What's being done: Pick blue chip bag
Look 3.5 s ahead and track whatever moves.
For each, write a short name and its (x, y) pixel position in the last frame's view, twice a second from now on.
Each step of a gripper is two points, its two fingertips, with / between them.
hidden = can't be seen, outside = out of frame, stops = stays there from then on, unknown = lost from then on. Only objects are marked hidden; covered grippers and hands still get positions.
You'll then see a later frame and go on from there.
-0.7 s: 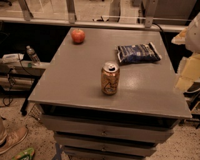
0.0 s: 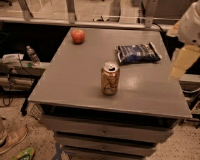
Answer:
robot gripper: (172, 80)/(167, 34) (158, 67)/(157, 26) (144, 53)/(147, 17) (139, 57)/(143, 25) (136, 62)/(141, 34) (133, 64)/(139, 39) (132, 61)/(136, 47) (131, 55)/(134, 45)

